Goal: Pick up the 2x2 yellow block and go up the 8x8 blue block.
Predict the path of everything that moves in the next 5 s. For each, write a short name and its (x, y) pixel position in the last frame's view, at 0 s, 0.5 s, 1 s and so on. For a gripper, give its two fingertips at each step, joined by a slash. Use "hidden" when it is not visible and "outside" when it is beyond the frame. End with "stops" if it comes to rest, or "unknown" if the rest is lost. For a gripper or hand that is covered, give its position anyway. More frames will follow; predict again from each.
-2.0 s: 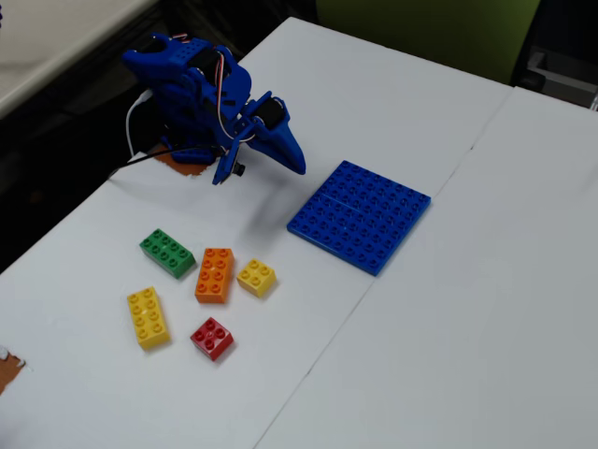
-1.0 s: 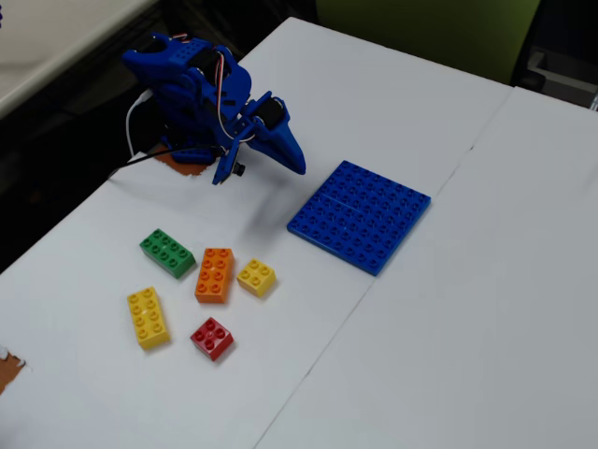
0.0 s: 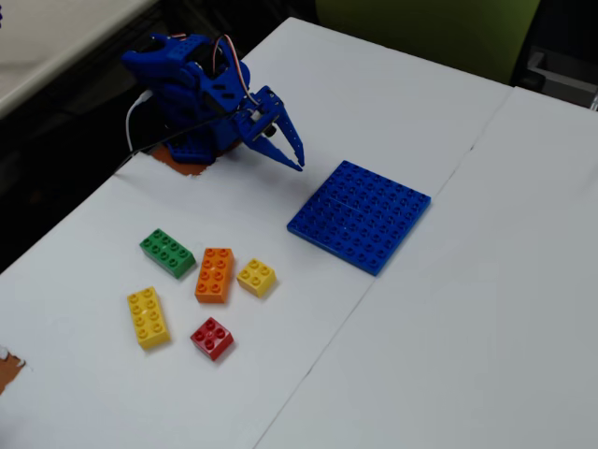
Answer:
small yellow 2x2 block: (256, 278) (256, 278) (256, 278) (256, 278) (256, 278) (256, 278) (256, 278) (253, 267) (258, 199) (290, 125) (324, 131)
blue robot gripper: (302, 170)/(304, 166) (288, 145)/(292, 138) (263, 180)/(275, 169) (248, 220)/(268, 204) (235, 261)/(263, 240) (235, 283)/(265, 260) (242, 294)/(270, 270) (241, 284)/(264, 260) (246, 215)/(269, 190) (279, 143)/(300, 114) (314, 148)/(334, 119)

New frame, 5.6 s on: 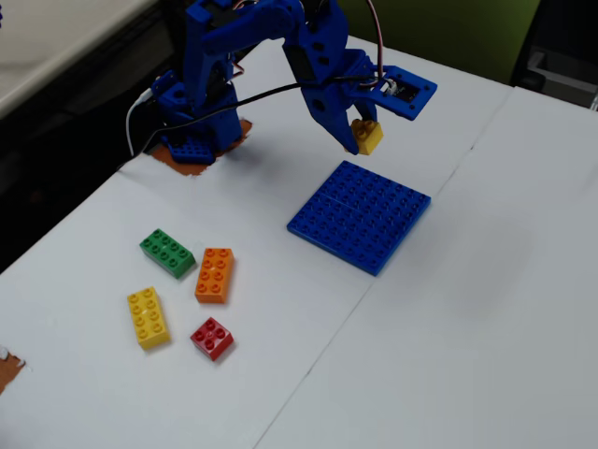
small yellow 2x2 block: (365, 137) (353, 150) stops
blue robot gripper: (356, 154)/(374, 125) (341, 166)/(362, 139) stops

